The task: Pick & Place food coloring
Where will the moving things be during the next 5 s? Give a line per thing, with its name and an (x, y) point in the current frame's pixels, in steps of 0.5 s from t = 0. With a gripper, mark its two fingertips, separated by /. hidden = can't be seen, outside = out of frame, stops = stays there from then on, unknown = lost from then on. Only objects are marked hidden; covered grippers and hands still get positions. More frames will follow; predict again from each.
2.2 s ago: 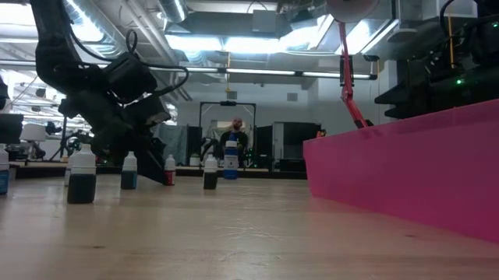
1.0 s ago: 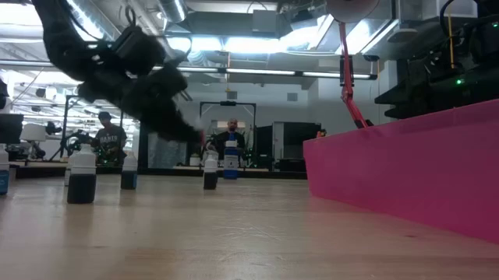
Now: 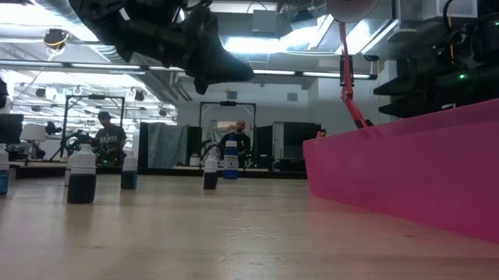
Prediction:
robot's left gripper: (250, 77)/(251, 74) (251, 73)/(251, 70) (263, 46)/(263, 43) (262, 26)/(263, 23) (256, 16)/(257, 13) outside outside outside outside outside outside
robot's right gripper: (376, 92)/(381, 110) (381, 50)/(376, 76) outside/(363, 17) outside outside outside outside outside outside outside outside

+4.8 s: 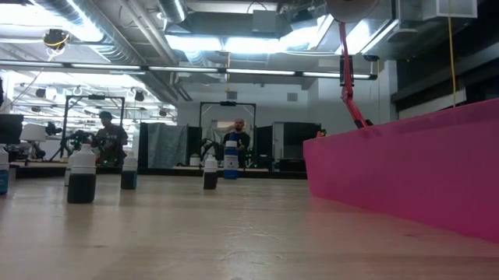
red food coloring bottle: hidden hidden hidden hidden hidden hidden hidden hidden (382, 3) (379, 51) (374, 88)
robot's left gripper: outside outside outside outside outside outside (222, 2)/outside (223, 1)/outside outside (227, 1)/outside (227, 6)/outside
robot's right gripper: outside outside outside outside outside outside outside outside outside (375, 36)/(374, 42) (374, 80)/(372, 84)

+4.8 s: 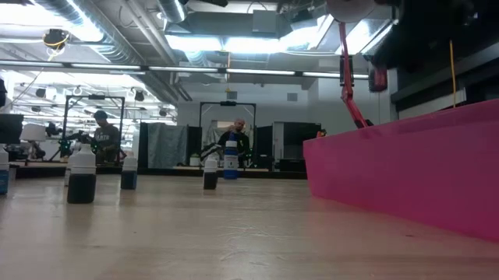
red food coloring bottle: (377, 74) (369, 110) (362, 131) hidden hidden hidden hidden hidden hidden hidden hidden
robot's left gripper: (227, 5)/outside (227, 6)/outside (227, 6)/outside (227, 5)/outside (227, 6)/outside (227, 6)/outside (227, 6)/outside (227, 6)/outside (227, 5)/outside (201, 37)/(206, 23) (190, 80)/(189, 71)
robot's right gripper: (375, 62)/(374, 67) (364, 99)/(363, 104) (355, 120)/(353, 123) (346, 130)/(344, 132) (347, 137)/(345, 139) (341, 151)/(338, 152) (340, 160)/(338, 160) (348, 168)/(343, 168) (341, 133)/(336, 138) (333, 41)/(331, 56) (336, 11)/(333, 29)

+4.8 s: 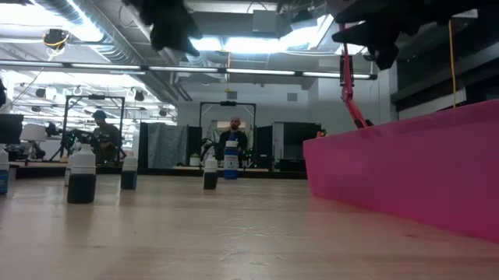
dark food coloring bottle: (212, 170) (212, 170) (212, 170) (212, 170) (212, 170) (212, 170) (212, 170) (231, 113) (249, 55) (258, 17) (259, 4)
robot's left gripper: (199, 56)/(201, 41) (185, 119)/(181, 115) (185, 150)/(183, 150) (196, 172)/(194, 175) (210, 179)/(209, 183) (217, 180)/(216, 182) (216, 181)/(216, 182) (235, 145)/(235, 144) (255, 76)/(255, 73) (264, 20)/(265, 15) (253, 24)/(253, 19)
robot's right gripper: (337, 16)/(335, 34) (334, 14)/(333, 31) (334, 15)/(333, 33) (334, 15)/(333, 33) (335, 17)/(333, 33) (336, 20)/(335, 36) (337, 22)/(335, 38) (332, 3)/(330, 19) outside outside outside

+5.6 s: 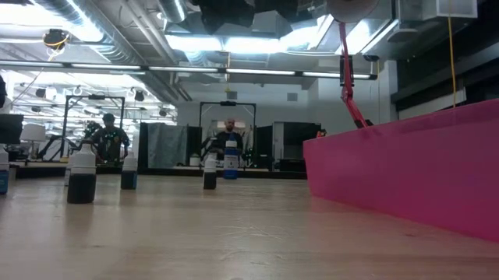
dark food coloring bottle: (260, 2) (259, 4) (259, 7) (265, 6) hidden (375, 50) (388, 102) hidden hidden hidden hidden
robot's left gripper: (251, 23)/(251, 19) (250, 24)/(250, 20) (249, 26)/(249, 21) (249, 37)/(251, 24) (247, 54)/(255, 33) (255, 47)/(263, 26) stops
robot's right gripper: outside/(246, 8) outside/(245, 3) outside/(246, 2) outside outside (373, 11)/(368, 18) (387, 84)/(381, 88) (395, 122)/(388, 125) (378, 151)/(372, 152) (374, 166)/(368, 166) (374, 158)/(361, 159)

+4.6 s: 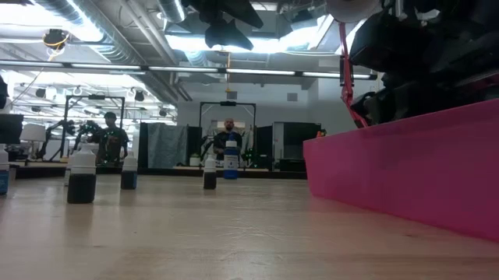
robot's left gripper: (254, 49)/(262, 27) (254, 48)/(262, 27) (233, 57)/(239, 37) (187, 78)/(196, 64) (148, 96)/(160, 80) (103, 120)/(117, 109) (70, 123)/(74, 114) (48, 144)/(62, 136) (39, 167)/(64, 160) (48, 179)/(77, 175) (55, 184)/(85, 180)
robot's right gripper: (376, 168)/(367, 168) (373, 149)/(360, 152) (383, 78)/(373, 90) (370, 41)/(364, 56) (346, 21)/(346, 37) (346, 13)/(347, 30) (350, 22)/(351, 38) (351, 23)/(351, 39) (355, 24)/(353, 38) (356, 25)/(353, 39) (357, 28)/(354, 41)

